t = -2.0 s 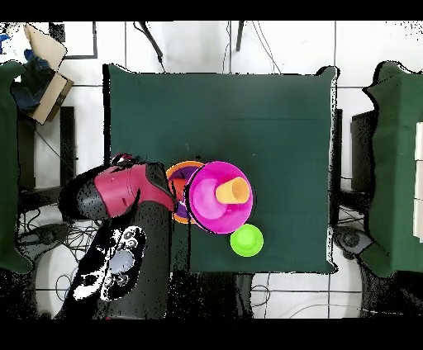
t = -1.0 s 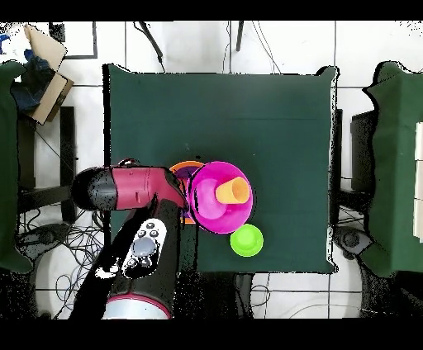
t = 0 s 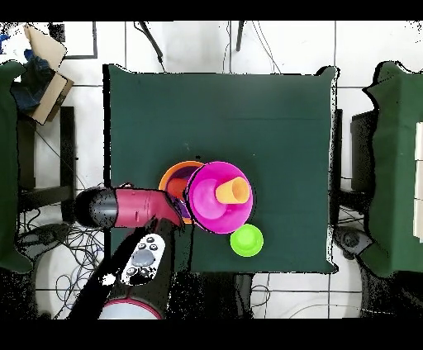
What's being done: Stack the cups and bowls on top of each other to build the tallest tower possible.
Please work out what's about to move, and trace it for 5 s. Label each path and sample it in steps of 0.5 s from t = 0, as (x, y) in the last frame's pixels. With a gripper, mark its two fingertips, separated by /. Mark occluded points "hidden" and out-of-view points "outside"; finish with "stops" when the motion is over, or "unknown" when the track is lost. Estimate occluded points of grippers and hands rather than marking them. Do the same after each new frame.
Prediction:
yellow cup: hidden (152, 236) (152, 236) (152, 236) (153, 234) (155, 226) (156, 220) (156, 223) (158, 229) (163, 230) (176, 226)
gripper: (141, 192)/(150, 202) (127, 206)/(137, 214) (128, 218)/(137, 226) (142, 221)/(150, 230) (146, 220)/(155, 228) (144, 206)/(153, 214) (141, 207)/(150, 215) (137, 216)/(146, 224) (143, 225)/(151, 233) (153, 230)/(161, 237) (168, 228)/(171, 232)

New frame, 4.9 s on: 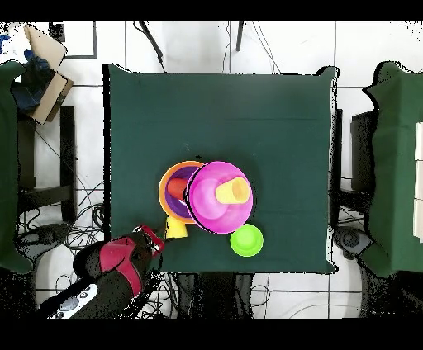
yellow cup: (176, 226) (179, 223) (174, 219) (163, 213) (146, 212) (140, 219) (149, 216) (160, 202) (180, 197) (211, 190) (218, 187)
orange bowl: (190, 192) (190, 188) (190, 184) stops
purple bowl: (190, 192) (190, 188) (191, 184) stops
red cup: (180, 189) (181, 182) (182, 177) stops
light orange cup: (233, 191) (232, 194) (231, 200) stops
gripper: (166, 228)/(172, 233) (172, 218)/(172, 218) (167, 211)/(167, 211) (152, 205)/(152, 205) (134, 207)/(134, 207) (124, 214)/(124, 214) (133, 210)/(133, 210) (143, 196)/(143, 196) (161, 191)/(161, 191) (194, 185)/(194, 185) (206, 182)/(206, 182)

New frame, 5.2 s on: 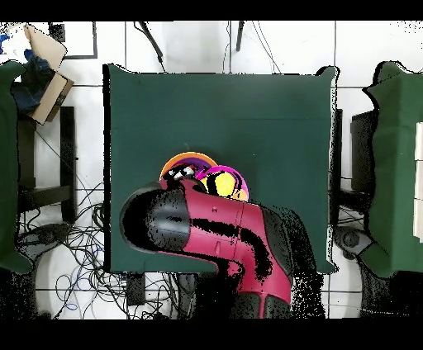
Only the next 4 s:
yellow cup: (220, 186) (216, 182) (210, 182) (206, 172) (211, 112) (199, 88) (197, 80) (197, 80) (196, 85)
gripper: (204, 180)/(204, 180) (202, 175)/(202, 175) (195, 173)/(195, 173) (188, 174)/(195, 183) (185, 173)/(196, 185) (185, 173)/(196, 185) (185, 173)/(195, 185) (184, 173)/(195, 185) (187, 171)/(198, 184)

